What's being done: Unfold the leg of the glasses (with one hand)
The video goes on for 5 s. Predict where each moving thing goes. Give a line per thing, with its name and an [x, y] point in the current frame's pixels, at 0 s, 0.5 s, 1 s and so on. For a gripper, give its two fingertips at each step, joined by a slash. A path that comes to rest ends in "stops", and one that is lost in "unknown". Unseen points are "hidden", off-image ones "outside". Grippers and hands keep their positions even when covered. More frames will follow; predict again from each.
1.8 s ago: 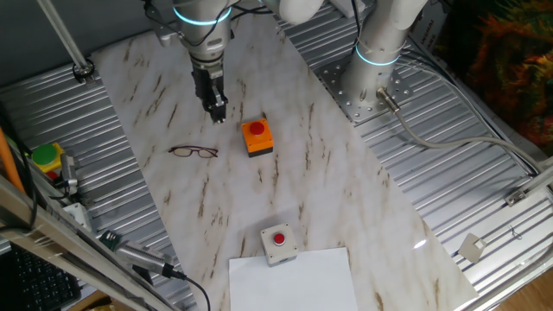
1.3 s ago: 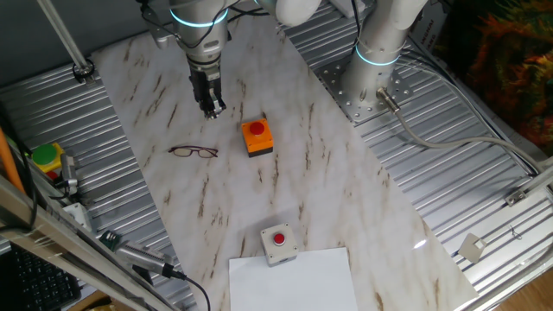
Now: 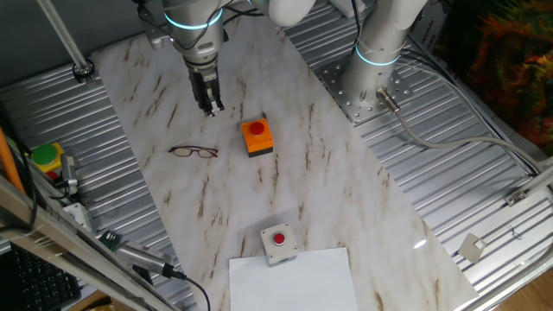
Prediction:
gripper: [211, 117]/[211, 117] [211, 115]/[211, 115] [211, 115]/[211, 115] [211, 115]/[211, 115] [203, 120]/[203, 120] [181, 126]/[181, 126] [174, 132]/[174, 132] [172, 138]/[172, 138] [173, 142]/[173, 142] [169, 146]/[169, 146] [170, 148]/[170, 148]

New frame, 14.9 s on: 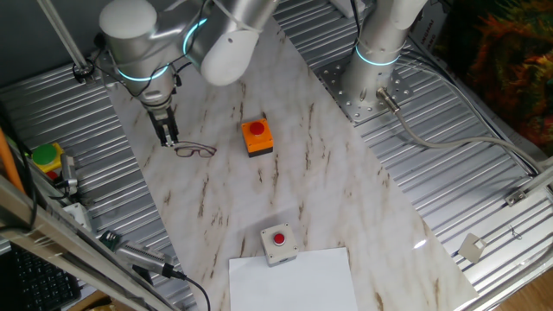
dark-framed glasses: [194, 149] [195, 149] [198, 150] [200, 150] [201, 150] [202, 150] [203, 149] [204, 147] [206, 143] stops
gripper: [173, 146]/[172, 145] [173, 144]/[173, 143] [175, 144]/[175, 143] [178, 144]/[178, 143] [178, 144]/[178, 143] [179, 143]/[178, 142] [178, 142]/[178, 141] [177, 139]/[177, 138] [176, 131]/[175, 130] stops

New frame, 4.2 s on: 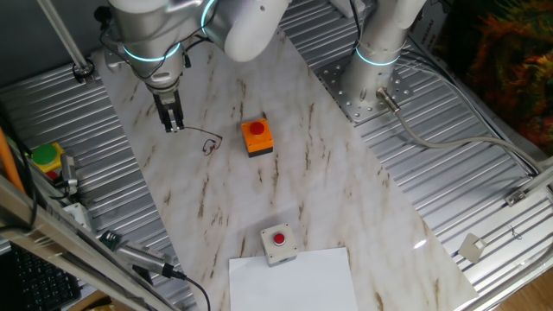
dark-framed glasses: [207, 141] [207, 140] [206, 140] [206, 139] [207, 141] [209, 144] [210, 147] [217, 160] [221, 168] stops
gripper: [175, 130]/[175, 129] [174, 129]/[174, 128] [174, 129]/[174, 128] [175, 129]/[174, 128] [175, 132]/[175, 131] [176, 136]/[176, 135] [178, 137]/[177, 136] [177, 138]/[177, 136] [180, 143]/[177, 130] [182, 148]/[178, 136] [190, 174]/[183, 162]

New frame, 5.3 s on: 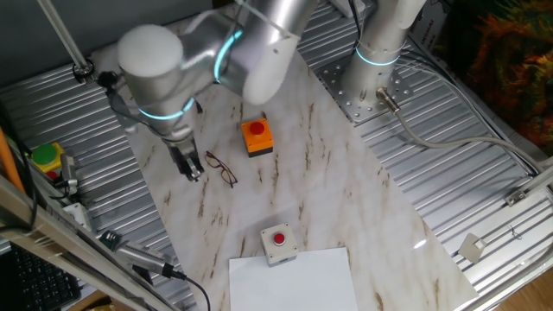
gripper: [195, 180]/[190, 170] [199, 185]/[195, 179] [203, 187]/[199, 181] [210, 187]/[206, 182] stops

